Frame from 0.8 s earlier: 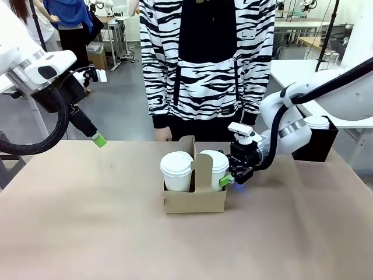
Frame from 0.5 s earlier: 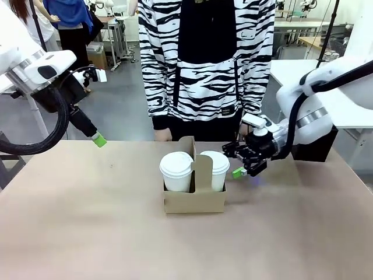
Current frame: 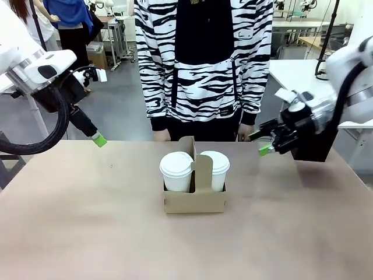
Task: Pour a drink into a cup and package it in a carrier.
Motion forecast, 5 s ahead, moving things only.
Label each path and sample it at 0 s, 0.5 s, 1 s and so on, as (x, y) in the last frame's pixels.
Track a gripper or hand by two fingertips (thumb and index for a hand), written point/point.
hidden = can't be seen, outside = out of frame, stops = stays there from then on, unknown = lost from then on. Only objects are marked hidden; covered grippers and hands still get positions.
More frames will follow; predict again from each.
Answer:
brown cardboard cup carrier: (195, 183) (195, 183) (195, 183) (195, 183) (200, 176) (227, 144) (254, 112) (280, 87) (303, 86) (322, 78) (335, 72)
white lidded paper cup: (177, 174) (177, 174) (177, 174) (177, 174) (183, 168) (217, 137) (250, 106) (281, 82) (311, 80) (334, 73) (349, 67)
white lidded paper cup: (213, 173) (213, 173) (213, 173) (213, 173) (213, 173) hidden hidden hidden (297, 75) (314, 70) (326, 67)
hand on the left: (168, 142)/(164, 148) (166, 141)/(162, 148) (171, 136)/(167, 142) (190, 122)/(185, 129) (204, 142)/(199, 152) (234, 112)/(231, 119) (264, 81)/(263, 87) (292, 59)/(290, 64) (316, 60)/(314, 65) (338, 55)/(335, 59) (347, 49)/(349, 54)
hand on the right: (239, 140)/(242, 144) (237, 141)/(241, 143) (237, 140)/(241, 143) (239, 138)/(240, 142) (240, 131)/(237, 136) outside outside outside outside outside outside
robot's right gripper: (248, 141)/(257, 154) (280, 133)/(278, 142) stops

